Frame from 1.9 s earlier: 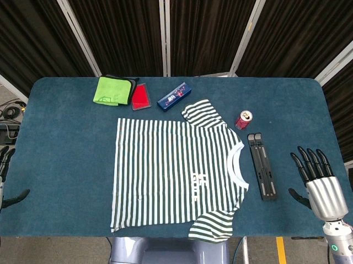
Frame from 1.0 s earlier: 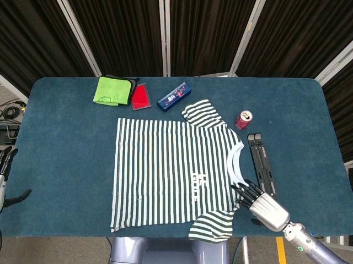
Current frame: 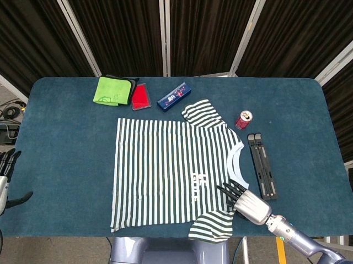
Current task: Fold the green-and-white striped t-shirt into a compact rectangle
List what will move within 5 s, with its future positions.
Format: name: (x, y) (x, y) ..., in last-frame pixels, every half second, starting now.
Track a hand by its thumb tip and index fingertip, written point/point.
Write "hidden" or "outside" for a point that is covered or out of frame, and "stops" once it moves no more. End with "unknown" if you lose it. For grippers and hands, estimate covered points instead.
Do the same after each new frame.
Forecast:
green-and-white striped t-shirt: (178, 172) (178, 172) (178, 172) (178, 172) (178, 172) (178, 172) (178, 172) (178, 172) (177, 176) (175, 185) (174, 193)
left robot hand: (33, 193)/(21, 151) (49, 200)/(46, 160) (83, 216)/(91, 188) (103, 228)/(115, 210) (112, 230)/(121, 215) (117, 229)/(125, 219) (119, 223)/(124, 219) (119, 223)/(123, 219) (115, 231)/(119, 226) (109, 245)/(115, 240) (107, 255)/(112, 250)
right robot hand: (237, 212)/(227, 203) (237, 212)/(229, 205) (236, 212)/(229, 205) (235, 212)/(229, 206) (235, 212)/(230, 206) (236, 212)/(231, 206) (236, 212)/(231, 206) (232, 213)/(227, 208) (230, 220)/(225, 215) (232, 237)/(227, 232) (233, 248)/(228, 242)

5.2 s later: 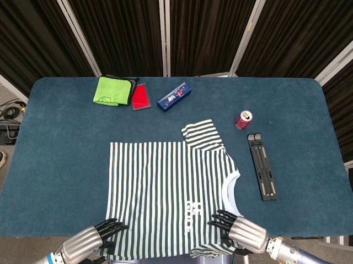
green-and-white striped t-shirt: (174, 196) (174, 198) (174, 199) (174, 200) (174, 200) (175, 194) (175, 182) (173, 174) (172, 170) stops
left robot hand: (106, 259)/(111, 254) (105, 261)/(110, 256) (104, 262)/(109, 257) (104, 263)/(110, 259) (105, 261)/(110, 257) (106, 232)/(109, 227) (105, 201)/(107, 196) (106, 177)/(108, 172) (102, 165)/(105, 160) (103, 161)/(105, 155) (104, 158)/(106, 152)
right robot hand: (233, 251)/(228, 245) (233, 254)/(228, 248) (233, 256)/(228, 250) (234, 257)/(229, 251) (234, 256)/(229, 250) (231, 232)/(226, 226) (226, 202)/(221, 196) (219, 173)/(217, 167) (220, 162)/(219, 155) (220, 158)/(218, 152) (219, 154)/(218, 147)

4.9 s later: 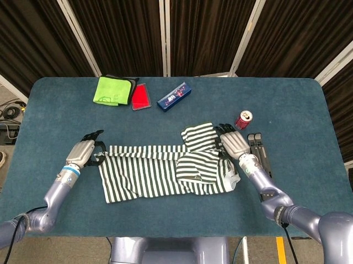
left robot hand: (103, 158)/(105, 153) (106, 157)/(108, 151) (106, 156)/(108, 150) (105, 158)/(103, 125) (85, 155)/(80, 119) (54, 167)/(39, 129) (50, 170)/(35, 131) (49, 169)/(34, 130) stops
right robot hand: (220, 155)/(218, 148) (219, 151)/(217, 145) (220, 149)/(219, 143) (221, 148)/(219, 142) (220, 147)/(219, 141) (221, 144)/(219, 138) (221, 147)/(219, 141) (220, 141)/(212, 119) (210, 134)/(202, 111) (198, 131)/(192, 120) (194, 132)/(189, 123)

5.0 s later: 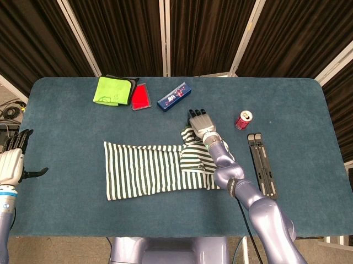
left robot hand: (48, 168)/(33, 130) (49, 168)/(34, 130) (50, 169)/(36, 131) (52, 170)/(38, 131) (54, 172)/(41, 132) (55, 173)/(44, 133) (56, 173)/(45, 133) (57, 174)/(46, 134) (56, 174)/(45, 134) (57, 175)/(47, 135) (67, 176)/(65, 137)
right robot hand: (194, 133)/(189, 123) (198, 133)/(195, 126) (200, 132)/(196, 125) (199, 135)/(195, 129) (200, 141)/(196, 135) (202, 146)/(198, 141) (203, 153)/(199, 147) (199, 158)/(195, 152) (196, 160)/(192, 154) (202, 164)/(191, 145) (245, 168)/(235, 137)

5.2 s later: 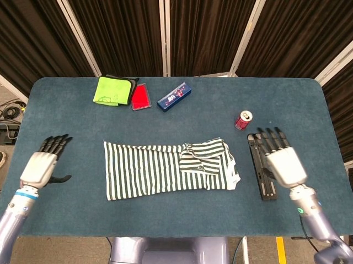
green-and-white striped t-shirt: (170, 169) (170, 169) (170, 169) (170, 169) (170, 169) (170, 168) (170, 168) (170, 168) (170, 168) (165, 168) (139, 168)
left robot hand: (71, 176)/(72, 137) (100, 179)/(110, 159) (105, 179)/(116, 163) (103, 180)/(114, 164) (110, 179)/(121, 166) (114, 177)/(123, 167) (117, 176)/(123, 169) (118, 176)/(123, 171) (117, 174)/(121, 169) (106, 173)/(112, 168) (75, 169)/(81, 163)
right robot hand: (263, 169)/(253, 135) (288, 175)/(295, 137) (294, 175)/(306, 136) (293, 175)/(305, 137) (295, 175)/(308, 136) (295, 175)/(309, 136) (296, 175)/(309, 136) (295, 175)/(309, 136) (294, 175)/(308, 136) (294, 175)/(307, 136) (293, 176)/(305, 137)

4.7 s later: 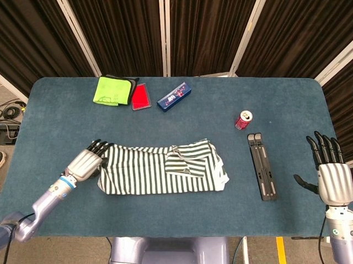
green-and-white striped t-shirt: (162, 168) (119, 168) (96, 167) (111, 166) (125, 167) (128, 169) stops
left robot hand: (99, 172)/(105, 167) (54, 166)/(60, 161) (33, 161)/(39, 154) (75, 156)/(80, 148) (128, 163)/(133, 156) (145, 174)/(162, 152) (132, 176)/(153, 150) (127, 180)/(147, 153) (141, 183)/(161, 156) (152, 181)/(171, 153) (134, 166)/(149, 135)

